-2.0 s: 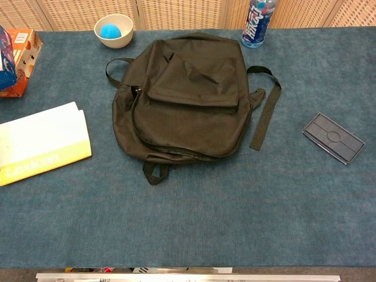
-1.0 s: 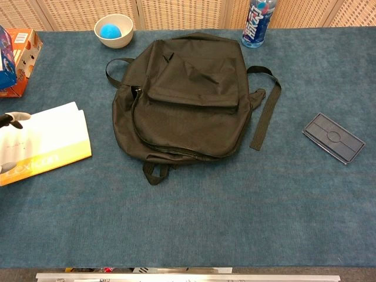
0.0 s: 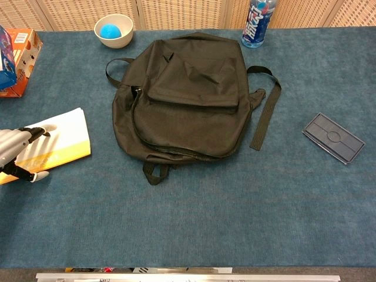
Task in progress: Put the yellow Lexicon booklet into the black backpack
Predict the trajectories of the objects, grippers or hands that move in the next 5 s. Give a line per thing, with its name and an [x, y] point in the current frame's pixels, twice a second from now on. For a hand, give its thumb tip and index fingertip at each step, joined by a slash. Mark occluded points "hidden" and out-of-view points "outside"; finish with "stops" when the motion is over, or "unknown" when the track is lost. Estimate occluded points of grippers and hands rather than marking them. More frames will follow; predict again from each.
yellow and white Lexicon booklet: [43, 146] [44, 145] [45, 139] [41, 121] [34, 113] [36, 105] [41, 101] [46, 105] [45, 106] stops
left robot hand: [48, 173]/[56, 127] [47, 171]/[57, 124] [45, 163]/[55, 123] [30, 137]/[38, 119] [16, 115]/[18, 101] [14, 98]/[15, 81] [16, 93]/[18, 77] [23, 97]/[26, 81] [24, 97]/[29, 82] stops
right robot hand: outside outside outside outside outside [335, 104]/[327, 73] [297, 109]/[287, 75] [282, 107]/[271, 73] [239, 136]/[223, 101] [196, 163]/[174, 126] [188, 155]/[169, 122]

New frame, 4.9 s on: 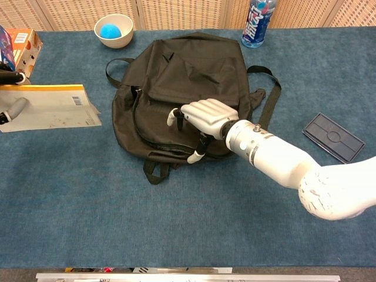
yellow and white Lexicon booklet: [47, 109] [47, 106] [46, 103] [44, 99] [53, 94] [72, 92] [92, 93] [105, 91] [107, 82] [125, 86] [134, 98]
black backpack: [183, 102] [183, 102] [183, 102] [182, 102] [178, 100] [172, 96] [168, 91] [164, 89] stops
left robot hand: [25, 99]/[30, 85] [25, 97]/[30, 82] [24, 94]/[29, 79] [22, 90]/[24, 74] [31, 85]/[35, 69] [52, 83]/[57, 67] [76, 85]/[81, 68] [93, 82]/[98, 65] [93, 73]/[99, 57] [114, 77]/[120, 62] [123, 92]/[129, 79]
right robot hand: [189, 161]/[169, 124] [184, 133]/[170, 113] [178, 109]/[167, 102] [170, 86]/[166, 74] [154, 58]/[157, 47] [138, 42]/[147, 33] [135, 26]/[146, 19] [139, 12]/[151, 7] [141, 12]/[153, 7] [144, 9]/[155, 4] [147, 3]/[159, 0]

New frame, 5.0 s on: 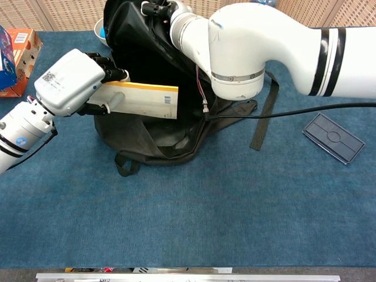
yellow and white Lexicon booklet: [134, 99] [137, 90] [145, 90] [150, 105] [149, 111] [149, 94] [158, 93] [166, 92] [167, 93] [164, 93] [166, 95]
left robot hand: [123, 94]/[129, 80] [124, 85]/[130, 71] [134, 85]/[140, 72] [136, 103]/[146, 88] [127, 118]/[141, 94] [129, 114]/[129, 96] [144, 112]/[145, 97] [155, 110]/[157, 97] [156, 112]/[158, 98] [159, 113]/[163, 99] [168, 115]/[173, 102]

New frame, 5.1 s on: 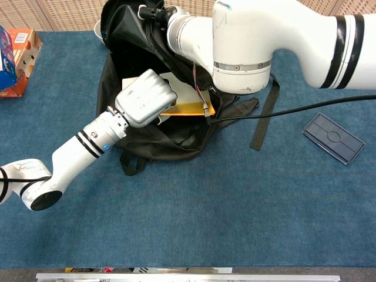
yellow and white Lexicon booklet: [167, 95] [165, 87] [161, 81] [159, 79] [158, 74] [156, 80] [155, 92] [155, 96] [154, 98] stops
black backpack: [164, 84] [164, 84] [164, 84] [164, 84] [165, 84] [165, 84] [166, 85] [168, 87] [168, 91] [169, 96] [170, 99]
left robot hand: [170, 115]/[175, 102] [168, 105]/[173, 89] [161, 98]/[168, 81] [161, 96]/[168, 79] [161, 92]/[169, 74] [155, 100]/[166, 65] [134, 105]/[153, 52] [96, 111]/[113, 51] [75, 112]/[88, 48] [65, 108]/[75, 42] [62, 107]/[70, 39]
right robot hand: [144, 6]/[156, 2] [143, 7]/[155, 3] [143, 7]/[156, 3] [143, 7]/[155, 3] [145, 5]/[157, 2] [146, 6]/[158, 3] [152, 6]/[164, 3] [156, 15]/[167, 12] [145, 32]/[155, 29] [129, 52]/[132, 37] [138, 53]/[147, 25]

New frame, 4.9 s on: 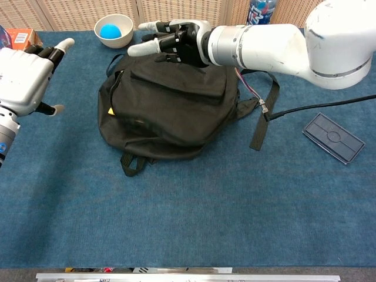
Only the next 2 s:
left robot hand: [63, 107]/[73, 41] [54, 104]/[60, 35] [39, 103]/[40, 34] [18, 109]/[13, 48] outside
right robot hand: [129, 52]/[139, 26] [175, 59]/[179, 21] [241, 72]/[238, 20] [322, 90]/[313, 40] [366, 110]/[358, 53]

